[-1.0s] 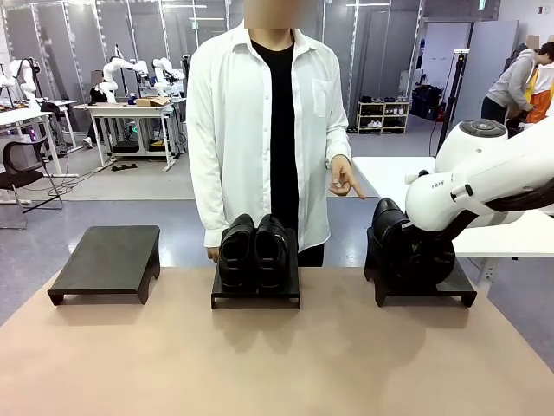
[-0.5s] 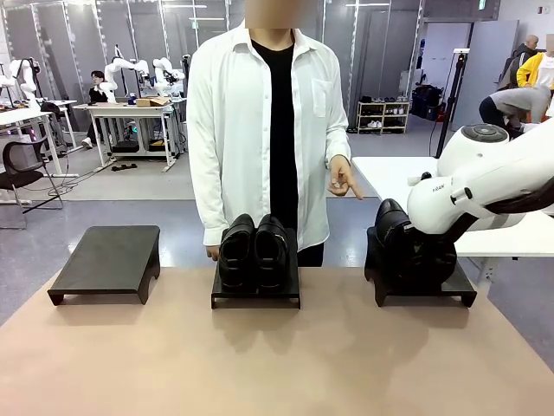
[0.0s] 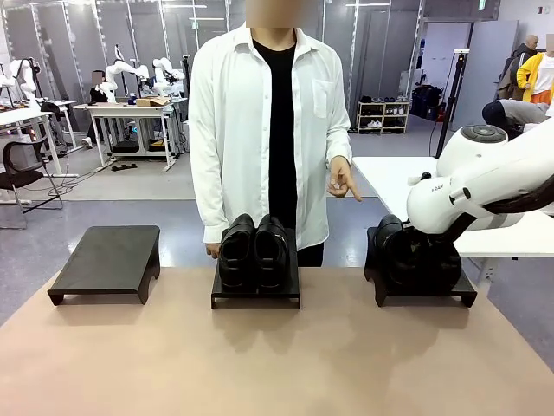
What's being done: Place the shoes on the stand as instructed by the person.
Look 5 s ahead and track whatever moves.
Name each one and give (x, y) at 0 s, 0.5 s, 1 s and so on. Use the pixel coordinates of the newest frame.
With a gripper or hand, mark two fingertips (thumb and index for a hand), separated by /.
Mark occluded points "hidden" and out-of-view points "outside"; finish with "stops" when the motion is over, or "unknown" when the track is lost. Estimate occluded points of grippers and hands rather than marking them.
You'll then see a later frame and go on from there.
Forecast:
human hand on the left: (216, 254)/(215, 258) (218, 254)/(216, 258) (219, 254)/(217, 258) (218, 254)/(217, 258) (217, 254)/(215, 258) (217, 254)/(215, 259) (218, 255)/(215, 260) (217, 258)/(213, 264) (214, 261)/(210, 265) (206, 262)/(200, 266) (197, 261)/(192, 266)
human hand on the right: (333, 185)/(361, 201) (334, 185)/(362, 202) (338, 186)/(366, 202) (336, 188)/(365, 204) (332, 194)/(360, 207) (323, 215)/(340, 224) (319, 238)/(324, 244) (321, 249)/(326, 255) (318, 247)/(323, 253) (305, 248)/(309, 254) (300, 249)/(304, 255)
robot's right gripper: (432, 248)/(408, 249) (434, 242)/(405, 243) (438, 240)/(402, 240) (438, 240)/(402, 240) (437, 240)/(402, 240) (448, 239)/(414, 229) (519, 274)/(498, 246) outside outside stops

